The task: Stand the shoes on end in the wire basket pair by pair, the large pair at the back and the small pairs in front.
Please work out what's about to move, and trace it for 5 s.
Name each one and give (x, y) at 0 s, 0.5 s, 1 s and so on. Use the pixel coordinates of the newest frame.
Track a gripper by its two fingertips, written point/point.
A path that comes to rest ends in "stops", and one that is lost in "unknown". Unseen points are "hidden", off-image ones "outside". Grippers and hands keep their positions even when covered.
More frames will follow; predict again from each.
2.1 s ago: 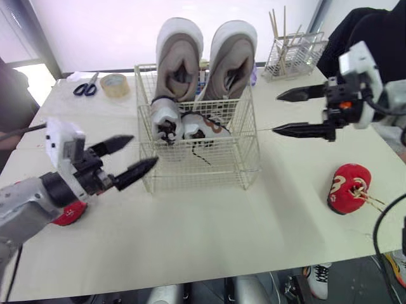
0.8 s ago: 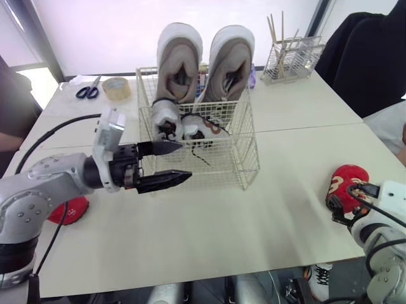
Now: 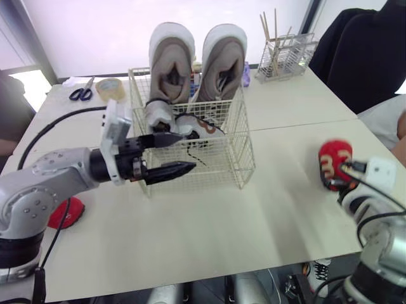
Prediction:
small red shoe: (336, 166) (273, 137) (210, 108) (193, 105) (189, 89) (207, 60) (206, 53) (219, 67) (225, 123) (227, 144) (215, 151)
left gripper: (185, 136)/(197, 164) (176, 116)/(187, 140) (168, 96)/(178, 116) (171, 103)/(181, 110) (166, 94)/(175, 97) (178, 77)/(188, 75) (180, 73)/(188, 70) (167, 110)/(181, 123) (143, 120)/(160, 139) (136, 121)/(154, 141) (117, 135)/(137, 152)
right gripper: (331, 181)/(341, 168) (291, 146)/(296, 131) (252, 111)/(250, 93) (242, 108)/(237, 89) (285, 92)/(290, 58) (233, 77)/(237, 68) (222, 54)/(219, 37) (226, 66)/(227, 56) (227, 125)/(226, 108) (227, 156)/(220, 127) (248, 148)/(240, 110)

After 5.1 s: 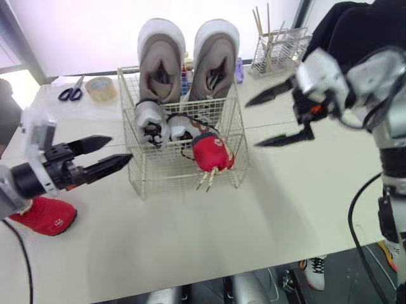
small red shoe: (44, 212) (44, 212) (44, 212) (44, 212) (65, 156) (87, 99) (110, 57) (125, 69) (130, 85) (144, 108) (154, 129)
left gripper: (112, 138)/(133, 155) outside outside outside outside outside (82, 27)/(91, 34) (94, 33)/(107, 37) (100, 51)/(112, 55) (118, 79)/(129, 84) (134, 106)/(143, 115)
right gripper: (254, 145)/(245, 106) (243, 140)/(228, 95) (233, 135)/(211, 84) (222, 130)/(193, 73) (226, 127)/(205, 73) (229, 123)/(216, 73) (234, 118)/(228, 72) (234, 113)/(231, 70) (225, 111)/(221, 70) (227, 105)/(224, 63) (234, 99)/(230, 57)

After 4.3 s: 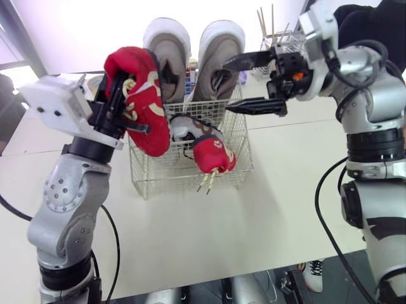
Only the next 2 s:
small red shoe: (140, 99) (150, 121) (161, 142) (166, 152) (169, 156)
left gripper: (112, 68)/(123, 72) (128, 95)/(137, 102) (143, 122)/(152, 133) (139, 147)/(158, 161) (122, 172)/(158, 186)
right gripper: (225, 108)/(221, 66) (231, 102)/(228, 60) (238, 96)/(234, 53) (241, 100)/(238, 60) (243, 112)/(240, 75)

